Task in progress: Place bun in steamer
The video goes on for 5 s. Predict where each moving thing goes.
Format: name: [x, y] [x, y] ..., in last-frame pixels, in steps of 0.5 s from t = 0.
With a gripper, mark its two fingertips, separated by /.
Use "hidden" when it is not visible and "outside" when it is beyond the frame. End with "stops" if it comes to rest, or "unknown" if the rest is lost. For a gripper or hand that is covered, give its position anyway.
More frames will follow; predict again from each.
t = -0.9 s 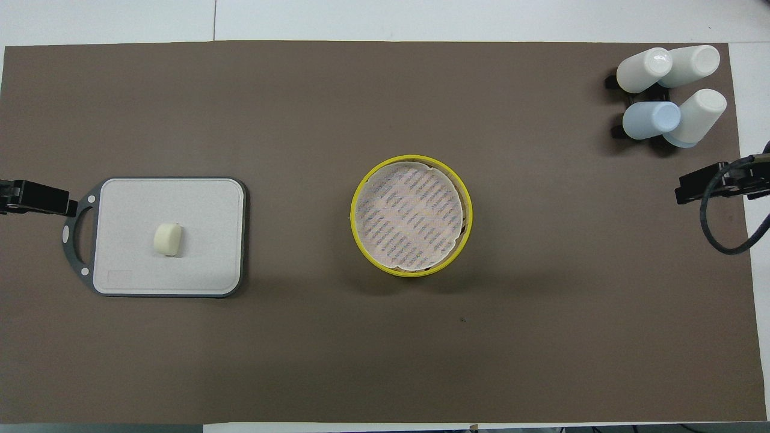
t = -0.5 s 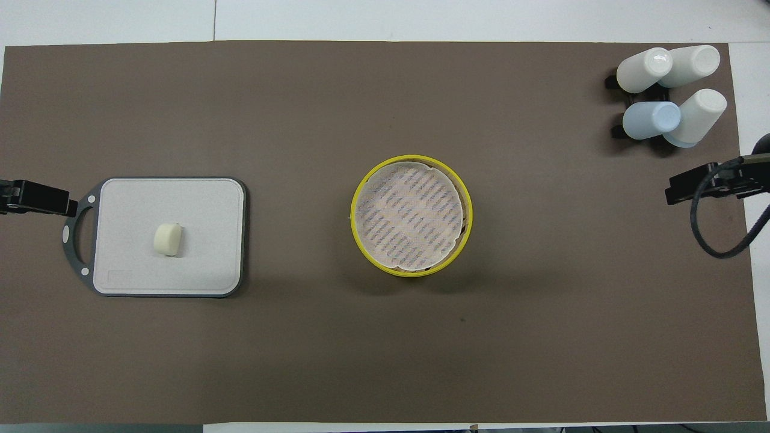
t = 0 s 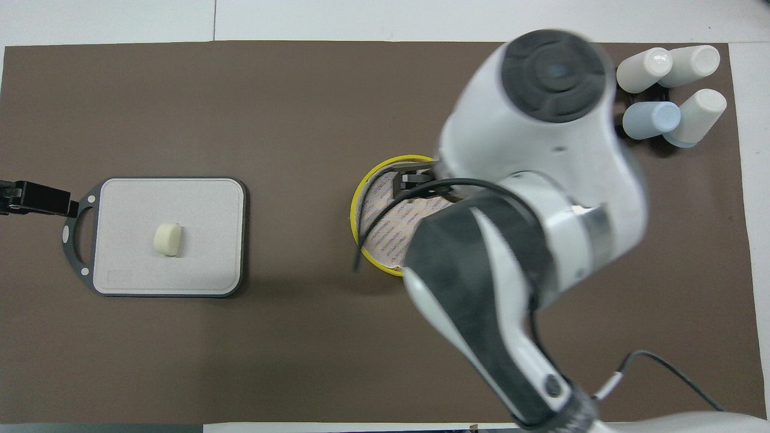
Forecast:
white bun: [167, 239] [167, 239] [167, 239] [169, 239] [231, 196] hidden hidden [403, 214] [403, 214] hidden hidden
yellow-rimmed woven steamer lid: [411, 215] [411, 215] [411, 215] [475, 196] [604, 173] [664, 164] [666, 164] [624, 167] hidden [413, 209] [414, 211]
robot's left gripper: [70, 209]/[7, 208] [154, 229]/[107, 228] [186, 241]/[145, 238] [179, 240]/[162, 239] [202, 199]/[183, 201] [383, 186]/[364, 192] [411, 210]/[392, 216] [416, 203]/[374, 217] [216, 175]/[160, 190] [97, 190]/[36, 195] [82, 208]/[18, 209]
robot's right gripper: [478, 194]/[420, 197] [380, 221]/[332, 220] [375, 229]/[347, 229] [397, 215]/[391, 216] [571, 191]/[565, 194] [583, 198]/[578, 201] [592, 197]/[587, 200] [575, 193]/[570, 195] [452, 194]/[447, 196] [353, 222]/[348, 223] [358, 224]/[354, 224]

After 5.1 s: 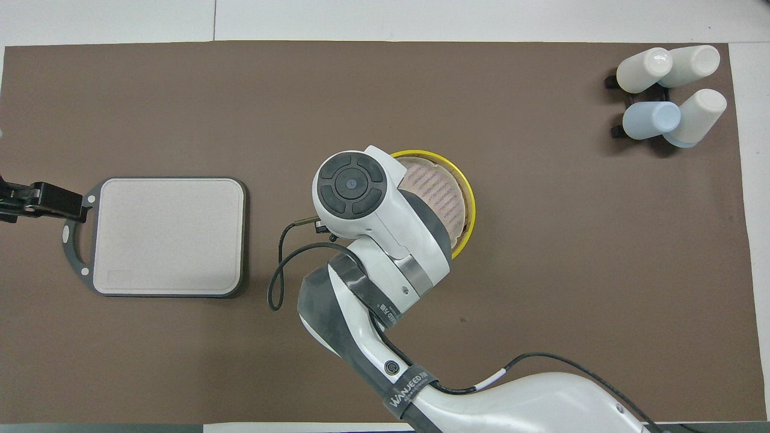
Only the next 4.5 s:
robot's left gripper: [80, 214]/[15, 215] [86, 215]/[24, 217] [76, 208]/[13, 211] [72, 201]/[8, 203] stops
robot's right gripper: [358, 223]/[354, 224] [359, 225]/[354, 226] [356, 225]/[351, 226] [370, 223]/[338, 227] [516, 188]/[458, 188] [664, 213]/[600, 218] [683, 202]/[618, 209] [701, 195]/[635, 201] [733, 195]/[665, 198] [731, 195]/[663, 198]

